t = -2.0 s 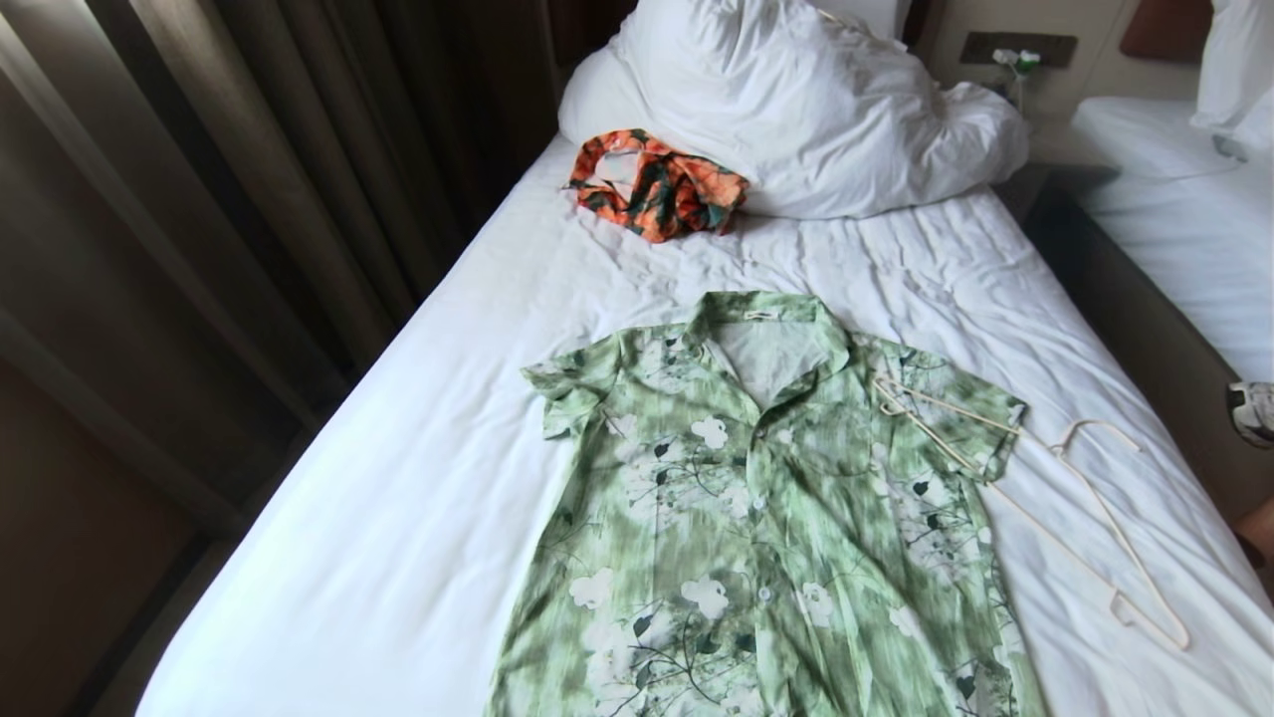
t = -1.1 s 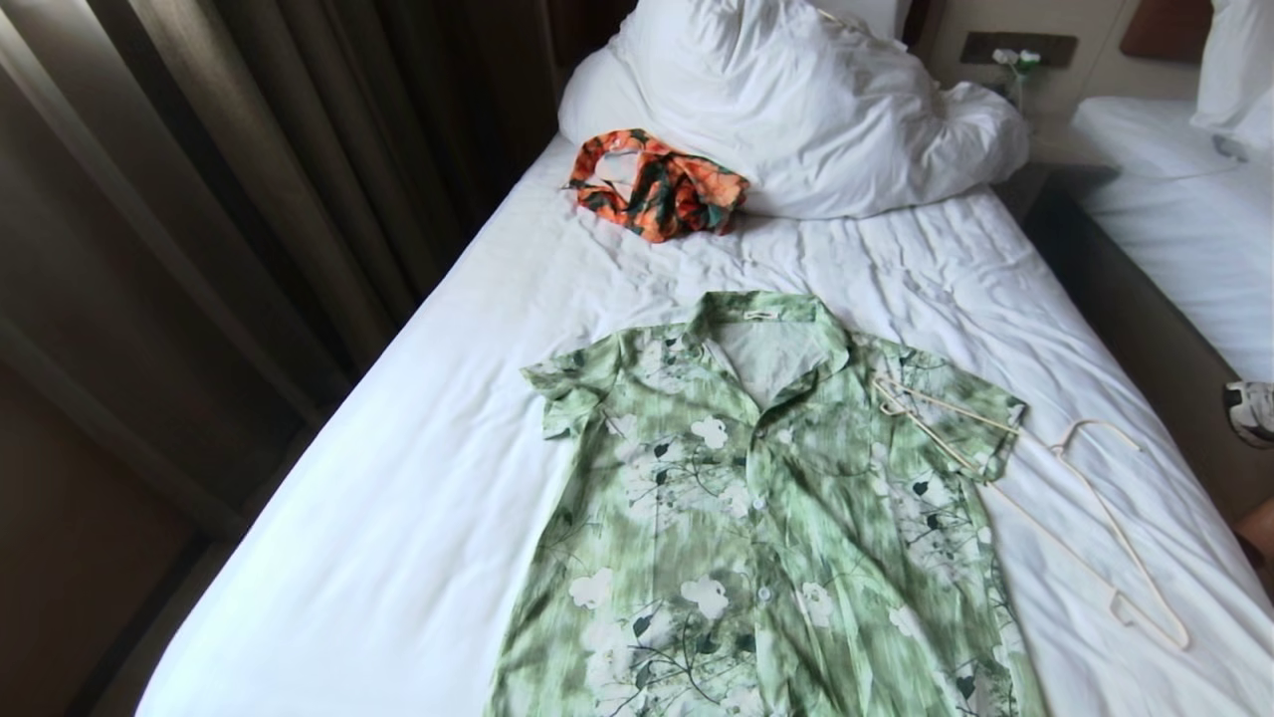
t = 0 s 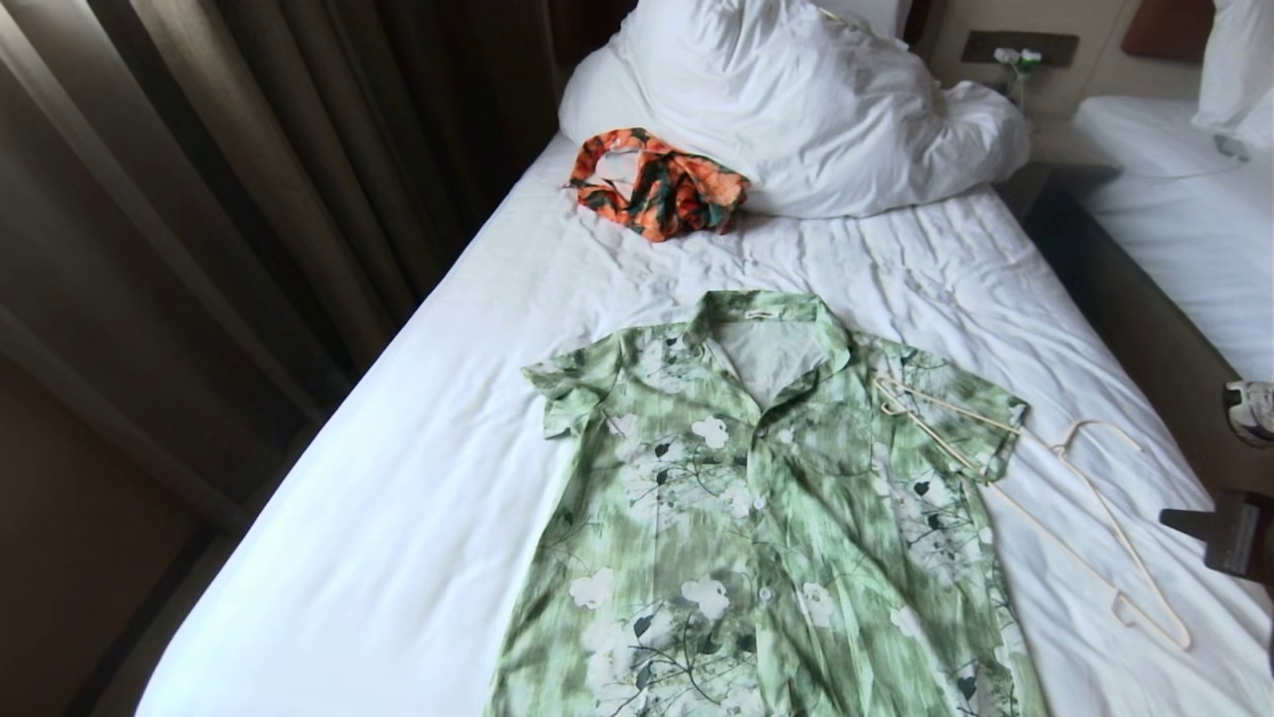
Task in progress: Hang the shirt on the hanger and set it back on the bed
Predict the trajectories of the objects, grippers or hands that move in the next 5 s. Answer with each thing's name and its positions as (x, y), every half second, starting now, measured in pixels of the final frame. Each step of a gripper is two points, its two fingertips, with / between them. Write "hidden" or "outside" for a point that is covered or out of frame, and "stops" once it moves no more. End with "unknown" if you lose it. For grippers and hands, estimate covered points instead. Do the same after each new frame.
cream wire hanger: (1045, 500) (1045, 500) (1045, 500) (1045, 500) (1042, 500) (1039, 500) (1040, 499) (1044, 496) (1061, 479) (1100, 445) (1092, 416)
robot's right gripper: (1148, 506)/(1150, 506) (1138, 512)/(1140, 513) (1120, 511)/(1153, 533) (1080, 509)/(1111, 538) (1056, 515)/(1087, 545) (1031, 509)/(1060, 535) (1032, 490)/(1059, 519) (1045, 502)/(1050, 509) (1073, 483)/(1075, 485) (1121, 432)/(1122, 433) (1144, 410)/(1145, 410)

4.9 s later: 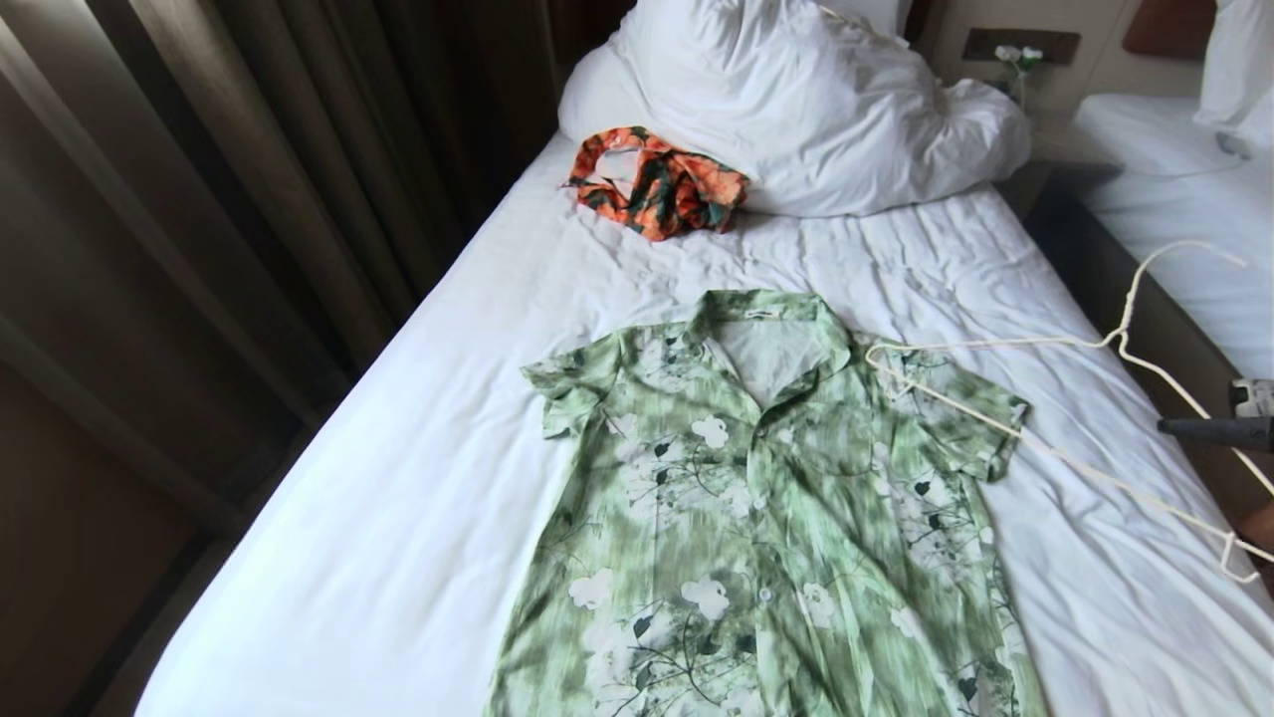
cream wire hanger: (1103, 420) (1062, 405) (1019, 422) (1031, 393) (1042, 364) (1054, 349) (1065, 344) (1084, 345) (1092, 349) stops
robot's left gripper: outside outside outside outside (125, 711)/(127, 712) (388, 508)/(389, 508) (587, 401)/(588, 401) (677, 378)/(678, 378) (708, 369)/(720, 369) (702, 388)/(749, 394) (704, 379)/(767, 385)
robot's right gripper: (1143, 417)/(1144, 417) (1109, 401)/(1110, 399) (1064, 417)/(1064, 414) (1056, 419)/(1056, 416) (1079, 373)/(1079, 371) (1125, 301)/(1125, 300) (1121, 311)/(1121, 311) (1136, 320)/(1136, 320) (1142, 324)/(1142, 324) stops

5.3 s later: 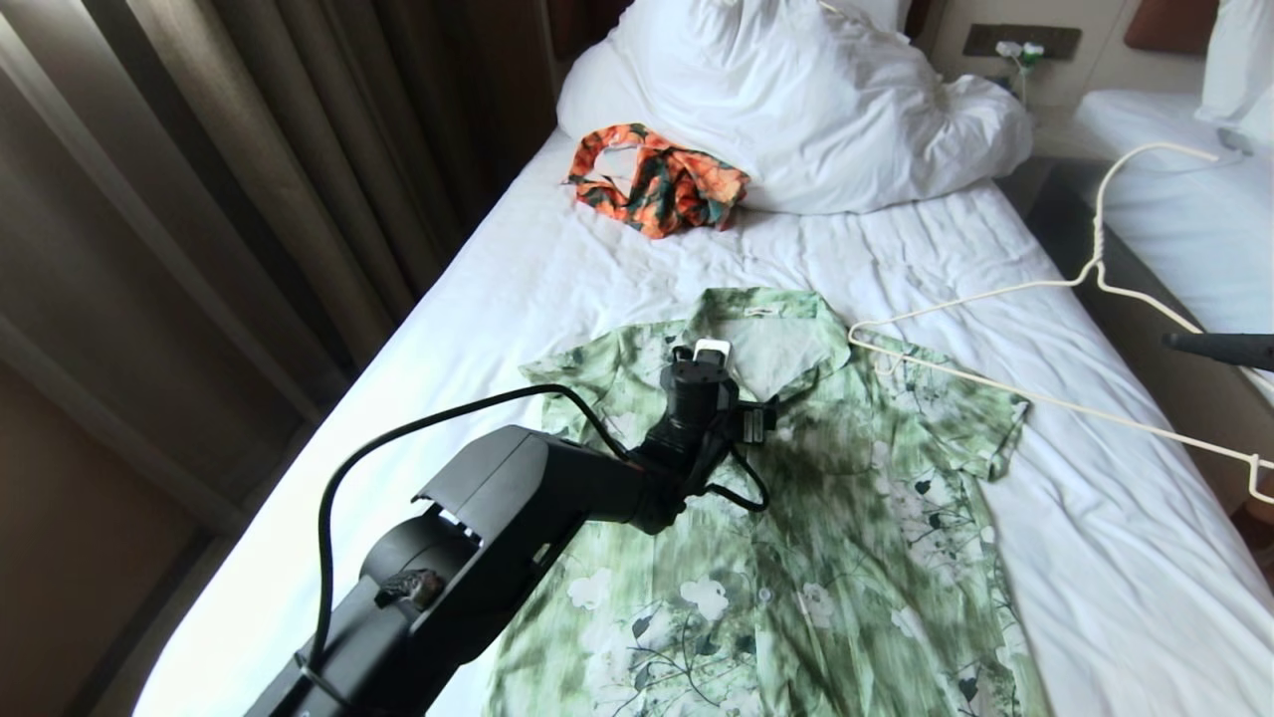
green floral shirt: (768, 518) (768, 518) (768, 518) (768, 518) (768, 518) (768, 518) (768, 518) (768, 518) (764, 518) (762, 531) (762, 548)
robot's left gripper: (710, 389)/(776, 398) (719, 396)/(769, 404) (745, 400)/(746, 400) (755, 402)/(756, 402) (743, 395)/(752, 397) (723, 392)/(772, 399) (725, 407)/(790, 421) (725, 414)/(773, 427) (741, 436)/(748, 439) (744, 512)/(752, 515) (758, 570)/(767, 574)
robot's right gripper: (1143, 332)/(1143, 332) (1142, 334)/(1142, 334) (1147, 334)/(1147, 334) (1150, 334)/(1150, 334) (1149, 335)/(1149, 335) (1150, 340)/(1150, 340) (1153, 345)/(1153, 345) (1154, 347)/(1154, 347) (1155, 347)/(1155, 347) (1161, 341)/(1161, 341) (1170, 336)/(1170, 336)

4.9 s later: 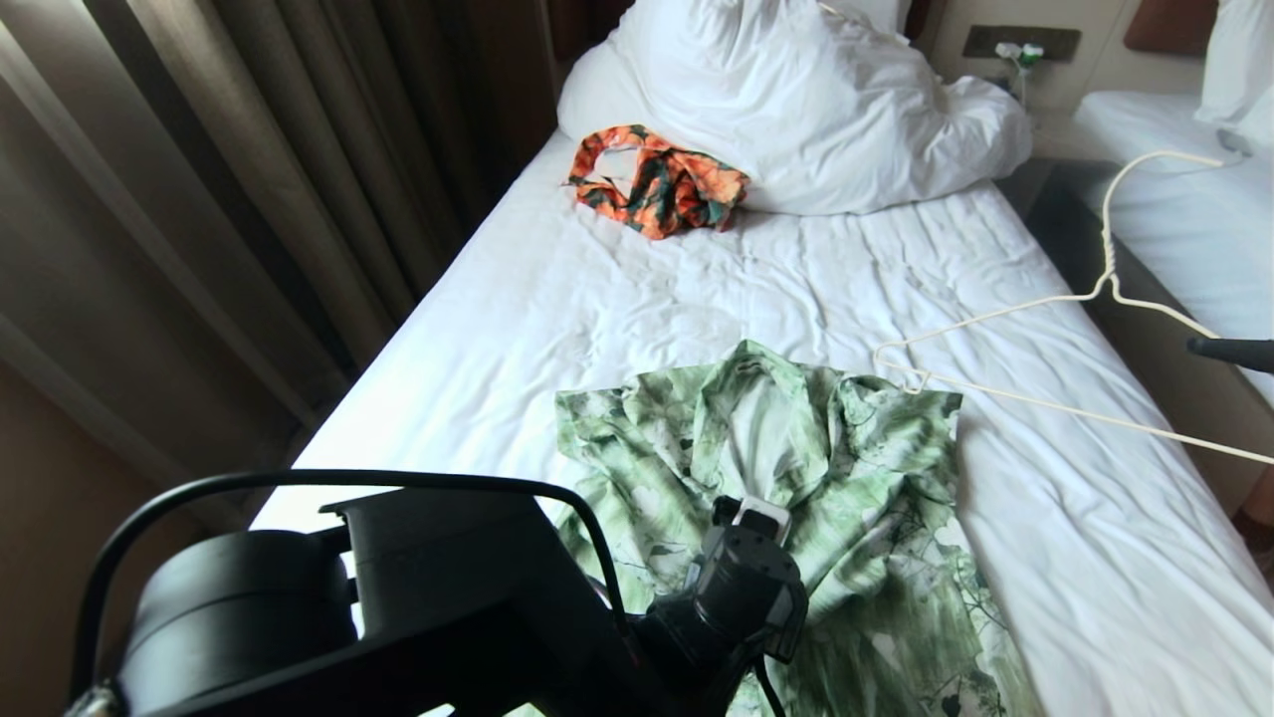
robot's left gripper: (757, 570)/(766, 574) (744, 539)/(798, 565) (770, 473)/(787, 479) (732, 495)/(734, 495) (712, 495)/(767, 495) (711, 514)/(784, 515) (742, 528)/(825, 532) (764, 500)/(852, 501) (741, 497)/(824, 494) (729, 485)/(810, 475) (729, 493)/(809, 482)

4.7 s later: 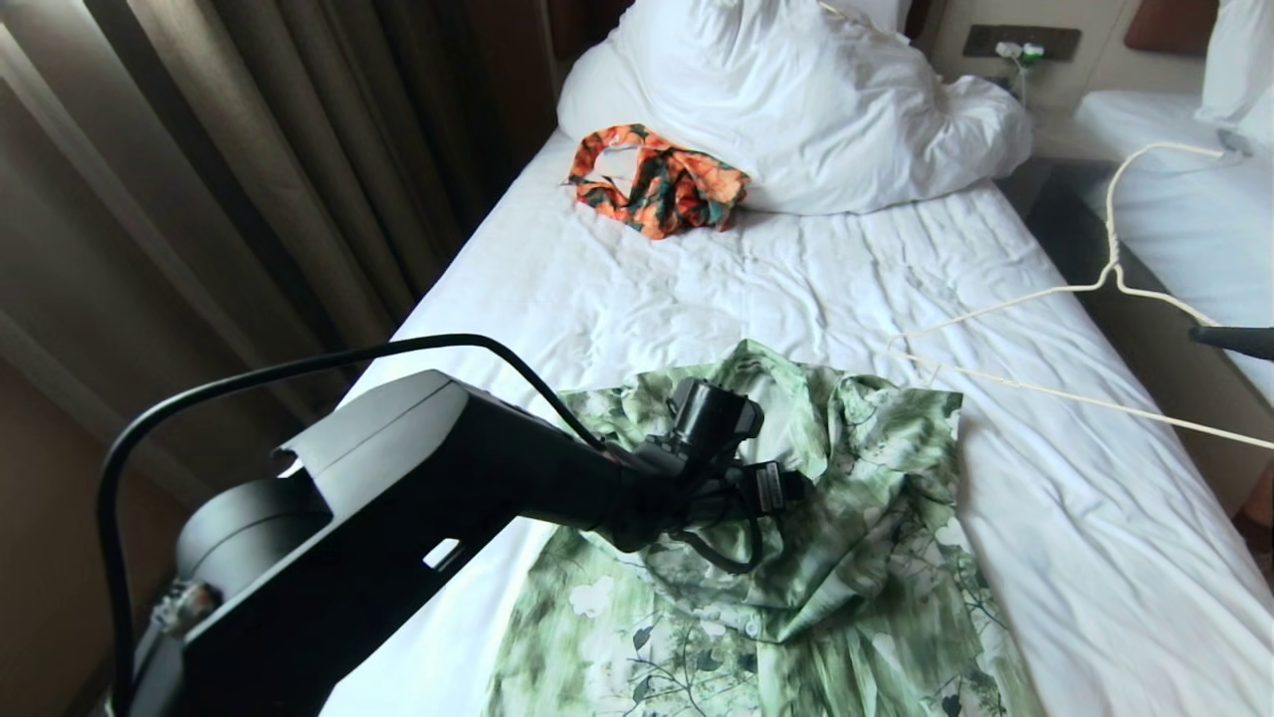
cream wire hanger: (1109, 361) (1106, 359) (1105, 358) (1102, 358) (1101, 358) (1098, 359) (1079, 367) (1020, 394) (982, 398) (964, 377) (894, 379)
robot's left gripper: (731, 497)/(811, 487) (728, 481)/(806, 466) (721, 455)/(796, 433) (714, 469)/(790, 451) (710, 460)/(784, 440) (719, 450)/(757, 440) (734, 427)/(736, 427) (758, 392)/(759, 392) (748, 390)/(750, 390) (742, 385)/(743, 384) (739, 360)/(741, 360)
robot's right gripper: (1171, 324)/(1171, 324) (1169, 325)/(1169, 324) (1166, 321)/(1167, 321) (1162, 323)/(1163, 323) (1162, 323)/(1162, 323) (1160, 322)/(1160, 322) (1145, 327)/(1145, 327) (1062, 371)/(1063, 372) (1025, 368)/(1026, 368) (1039, 342)/(1039, 343) (948, 353)/(948, 353)

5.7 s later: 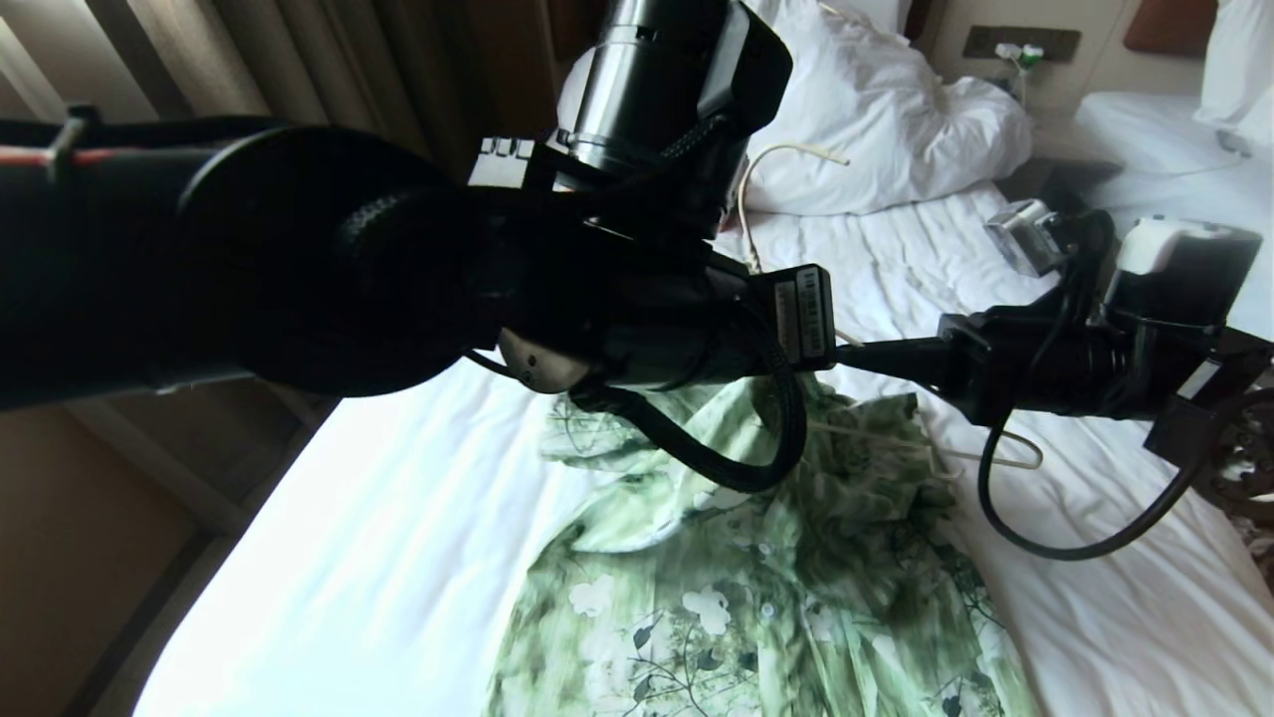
green floral shirt: (752, 530) (738, 524) (728, 522) (714, 519) (701, 519) (690, 521) (672, 526) (665, 529) (667, 532) (672, 537) (676, 541)
cream wire hanger: (792, 382) (740, 379) (733, 378) (728, 380) (720, 382) (711, 385) (703, 377) (704, 368) (701, 376) (694, 391) (688, 406)
robot's left gripper: (781, 337)/(784, 336) (794, 345)/(797, 345) (775, 336)/(778, 336) (741, 341)/(744, 341) (643, 303)/(645, 304) (599, 259)/(602, 260) (634, 260)/(636, 261) (673, 282)/(676, 283) (710, 319)/(713, 321) (727, 335)/(729, 337) (726, 358)/(817, 424)
robot's right gripper: (822, 349)/(822, 348) (756, 355)/(755, 353) (753, 352)/(752, 350) (777, 361)/(776, 359) (795, 372)/(793, 370) (785, 380)/(783, 378) (764, 372)/(762, 370) (773, 358)/(770, 357) (761, 371)/(758, 369) (739, 385)/(737, 383) (734, 394)/(732, 392)

